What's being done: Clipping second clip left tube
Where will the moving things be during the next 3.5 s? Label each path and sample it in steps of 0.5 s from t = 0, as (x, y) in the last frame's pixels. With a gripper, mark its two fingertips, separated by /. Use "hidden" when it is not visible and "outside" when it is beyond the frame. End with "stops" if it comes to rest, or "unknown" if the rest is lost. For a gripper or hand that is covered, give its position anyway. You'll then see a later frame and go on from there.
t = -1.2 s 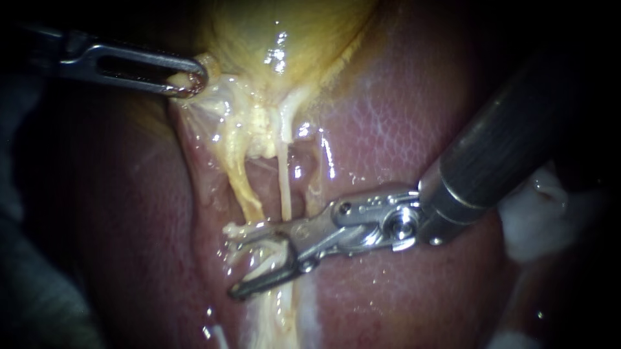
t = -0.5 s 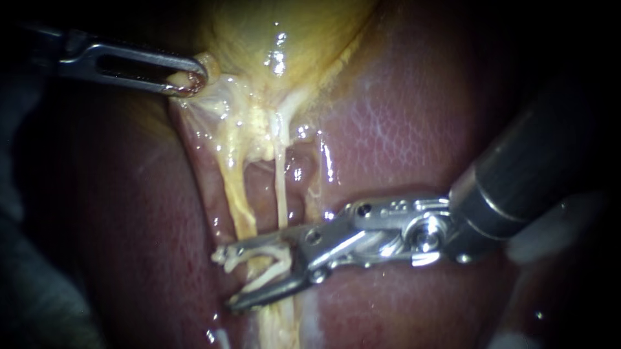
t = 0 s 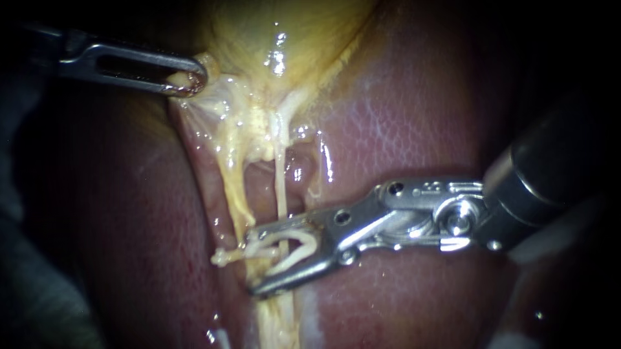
white surgical clip: (282, 252) (304, 225) (297, 219) (271, 220) (252, 229) (237, 239) (229, 246) (225, 247)
right gripper: (248, 236)/(251, 290) (273, 212)/(275, 260) (267, 208)/(269, 250) (241, 210)/(240, 250) (222, 218)/(220, 260) (206, 228)/(205, 271) (196, 239)/(194, 275) (190, 246)/(188, 258)

